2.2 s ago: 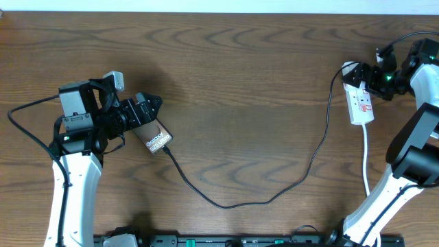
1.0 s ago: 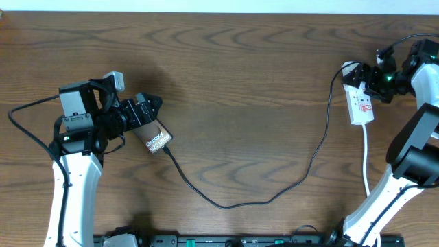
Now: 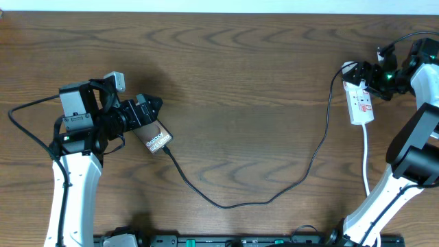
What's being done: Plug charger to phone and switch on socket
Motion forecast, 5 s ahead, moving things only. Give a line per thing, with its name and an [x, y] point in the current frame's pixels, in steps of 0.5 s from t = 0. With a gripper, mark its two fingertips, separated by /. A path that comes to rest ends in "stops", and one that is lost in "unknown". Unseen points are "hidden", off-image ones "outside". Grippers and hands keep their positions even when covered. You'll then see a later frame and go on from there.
robot's left gripper: [138, 108]/[160, 101] [138, 108]/[161, 101] [138, 108]/[161, 101] [138, 108]/[161, 101] [138, 108]/[161, 101] [138, 108]/[161, 101] [137, 101]/[163, 98] [136, 117]/[168, 126] [138, 138]/[170, 147] [135, 137]/[168, 146] [132, 137]/[164, 145]
robot's right gripper: [344, 77]/[365, 88] [343, 78]/[364, 89] [342, 79]/[364, 90] [363, 76]/[391, 92] [388, 68]/[423, 90] stops

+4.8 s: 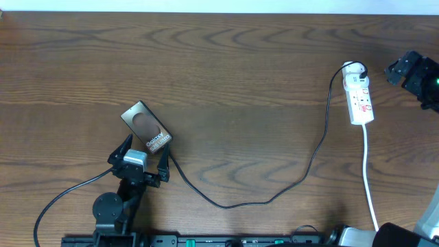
robot's left gripper: [135, 137]/[167, 146] [129, 138]/[162, 144] [121, 139]/[155, 142] stops
robot's right gripper: [389, 69]/[423, 90] [389, 69]/[423, 90] [389, 69]/[423, 90] [389, 69]/[423, 90] [389, 69]/[423, 90] [395, 57]/[431, 77] [346, 77]/[390, 79] [324, 131]/[362, 132] [319, 141]/[359, 139] stops

